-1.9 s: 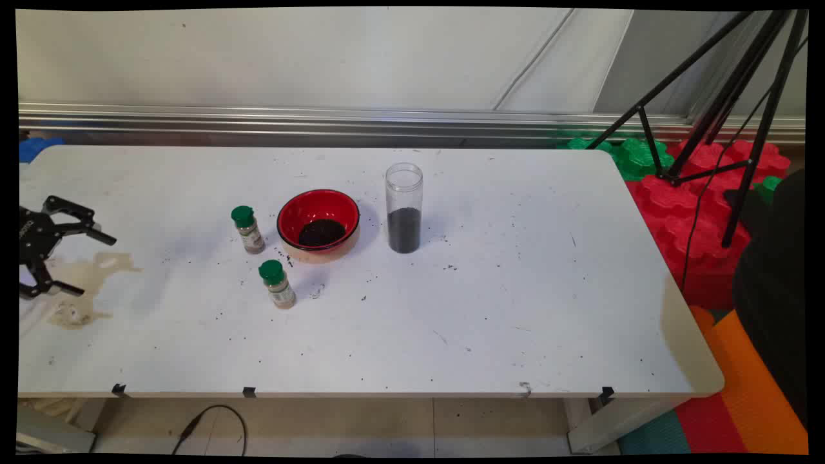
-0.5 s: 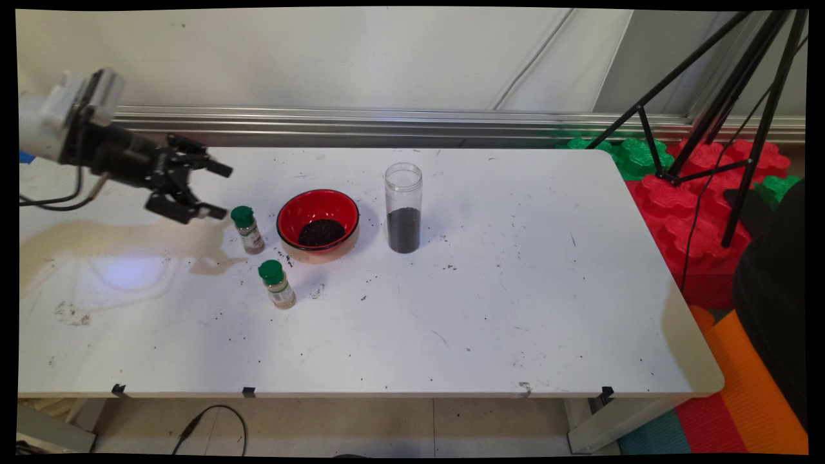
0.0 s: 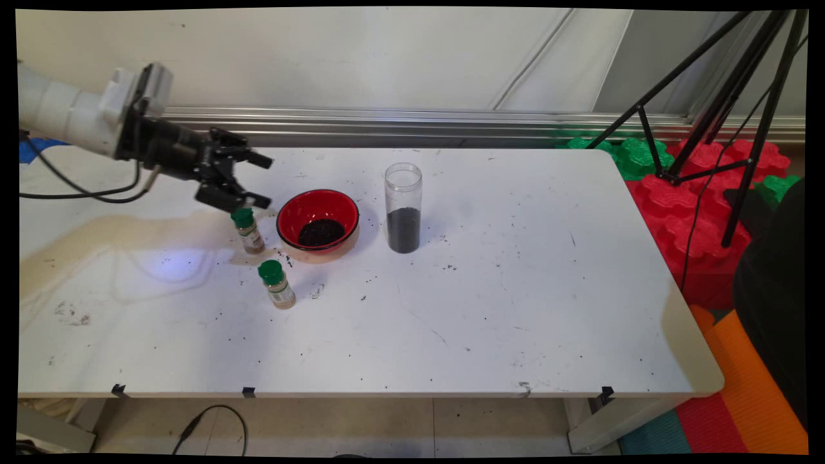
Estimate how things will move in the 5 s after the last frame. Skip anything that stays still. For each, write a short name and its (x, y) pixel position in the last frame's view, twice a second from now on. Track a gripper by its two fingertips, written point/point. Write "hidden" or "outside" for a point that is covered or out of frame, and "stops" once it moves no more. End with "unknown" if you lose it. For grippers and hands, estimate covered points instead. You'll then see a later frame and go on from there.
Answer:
clear jar of black grains: (404, 209) (404, 209) (404, 209) (404, 209) (404, 209) (404, 209) (404, 209) (405, 208) (405, 202) (403, 188) (400, 163)
black two-finger gripper: (271, 164)/(269, 204) (310, 160)/(312, 199) (346, 161)/(348, 200) (370, 164)/(371, 204) (389, 170)/(390, 210) (401, 177)/(401, 216) (409, 180)/(408, 220) (413, 188)/(412, 221) (414, 190)/(415, 215) (412, 176)/(413, 201) (409, 152)/(411, 177)

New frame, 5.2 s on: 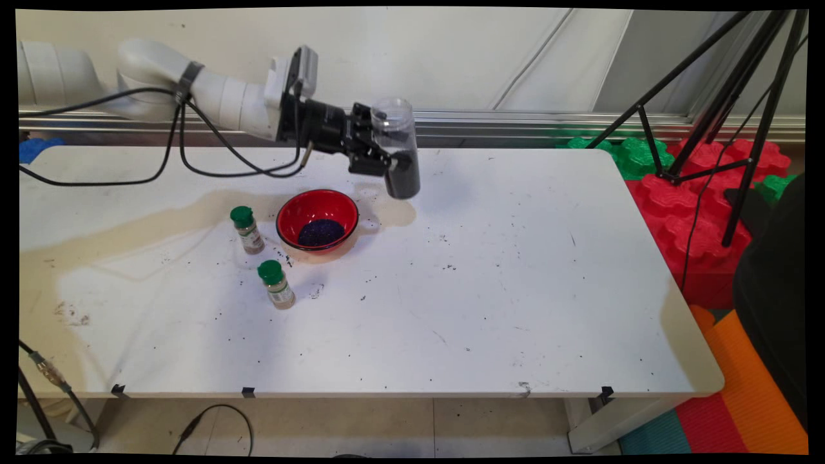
clear jar of black grains: (397, 147) (383, 106) (365, 76) (348, 72) (337, 88) (328, 111) (319, 131) (314, 138) (308, 146) stops
black two-finger gripper: (406, 137)/(409, 162) (393, 96)/(395, 123) (375, 66)/(378, 93) (358, 61)/(360, 89) (346, 76)/(348, 106) (339, 97)/(340, 128) (333, 116)/(332, 148) (328, 124)/(324, 155) (324, 132)/(317, 162) (320, 134)/(312, 163) (320, 131)/(312, 157)

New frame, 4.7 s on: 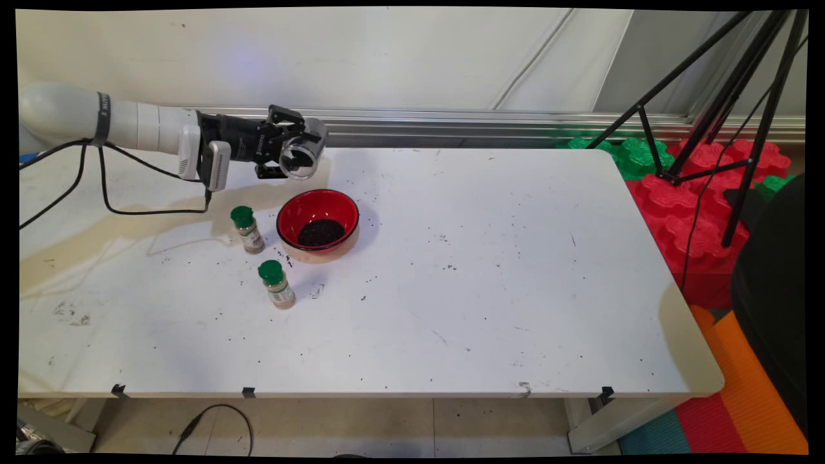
clear jar of black grains: (304, 147) (304, 141) (304, 135) (305, 131) (306, 126) (308, 122) (310, 119) (313, 116) stops
black two-finger gripper: (320, 133)/(312, 161) (320, 130)/(312, 154) (320, 128)/(313, 147) (321, 124)/(314, 140) (322, 121)/(315, 133) (323, 119)/(317, 128) (324, 118)/(319, 125) (326, 117)/(321, 122) stops

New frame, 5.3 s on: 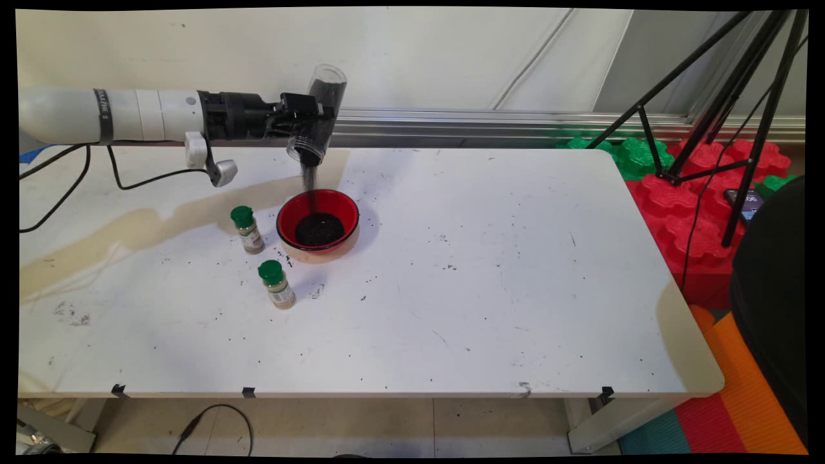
clear jar of black grains: (317, 113) (317, 113) (318, 114) (319, 114) (320, 116) (320, 120) (319, 124) (318, 130) (314, 128) (310, 117) (317, 106)
black two-finger gripper: (331, 116)/(326, 117) (331, 116)/(326, 117) (332, 116)/(327, 118) (333, 117)/(328, 118) (334, 118)/(329, 120) (335, 119)/(330, 125) (335, 119)/(330, 132) (334, 117)/(328, 145) (330, 109)/(326, 144) (328, 99)/(325, 135) (332, 90)/(331, 126)

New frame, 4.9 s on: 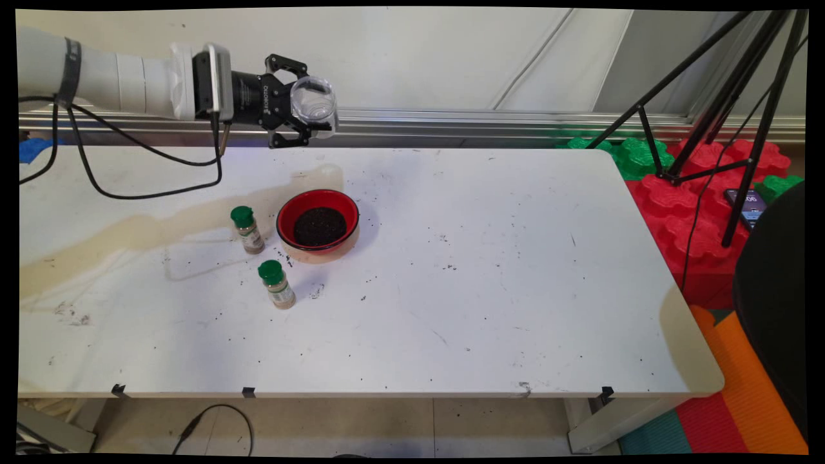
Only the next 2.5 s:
clear jar of black grains: (316, 107) (328, 102) (356, 118) (386, 136) (408, 162) (418, 183)
black two-finger gripper: (331, 90)/(330, 126) (340, 89)/(341, 125) (367, 108)/(368, 142) (395, 128)/(397, 159) (417, 153)/(418, 183) (427, 173)/(428, 202)

